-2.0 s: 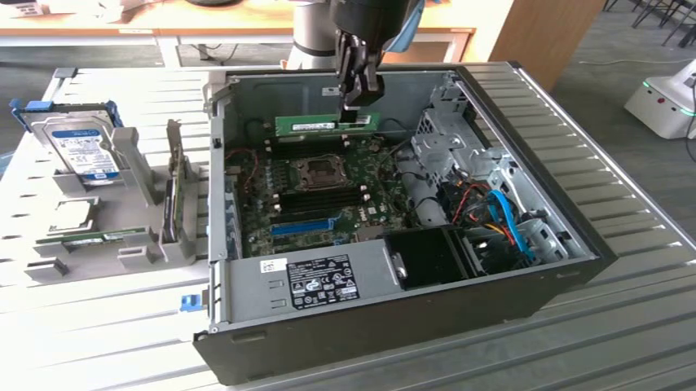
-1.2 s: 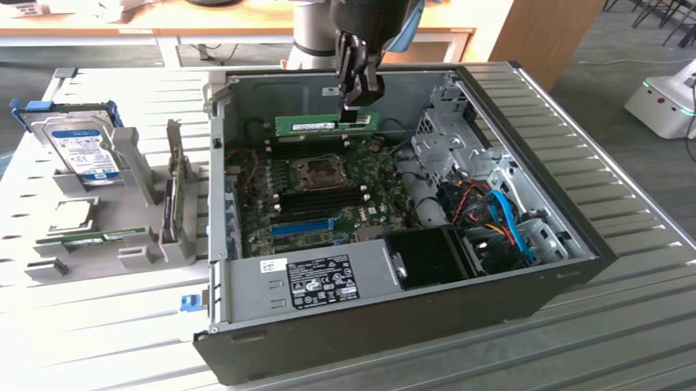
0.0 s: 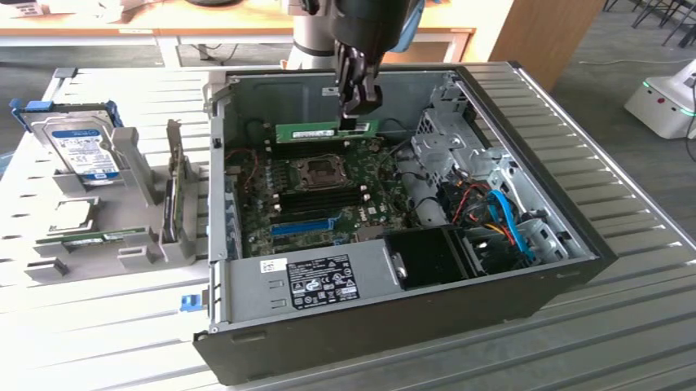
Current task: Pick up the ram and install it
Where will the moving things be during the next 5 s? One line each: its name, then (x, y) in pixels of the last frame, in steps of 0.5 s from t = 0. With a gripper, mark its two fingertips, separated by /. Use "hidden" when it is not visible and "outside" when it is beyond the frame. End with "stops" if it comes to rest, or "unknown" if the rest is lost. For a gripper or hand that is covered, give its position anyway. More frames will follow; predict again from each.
green RAM stick: (326, 131) (326, 135) (326, 138) (326, 141) (326, 144) (326, 147) (325, 149) (325, 152) (325, 156) (325, 160) (324, 163)
robot gripper: (347, 130)/(347, 126) (347, 134)/(347, 129) (346, 137)/(346, 133) (346, 140)/(346, 136) (346, 143)/(346, 139) (345, 146)/(345, 141) (345, 148)/(345, 144) (344, 152)/(344, 148) (344, 156)/(344, 151) (343, 159)/(343, 155) (343, 162)/(343, 158)

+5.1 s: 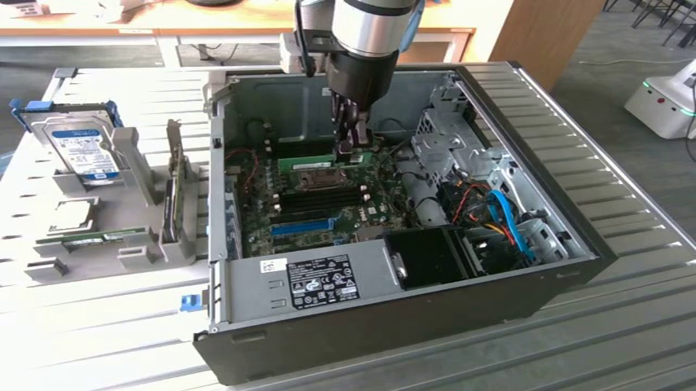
green RAM stick: (324, 164) (324, 166) (324, 168) (324, 171) (324, 173) (324, 175) (324, 177) (324, 179) stops
robot gripper: (343, 163)/(343, 159) (343, 165)/(343, 161) (343, 167)/(343, 163) (343, 169)/(343, 165) (342, 172)/(342, 167) (341, 174)/(341, 170) (341, 176)/(341, 172) (341, 178)/(341, 173) stops

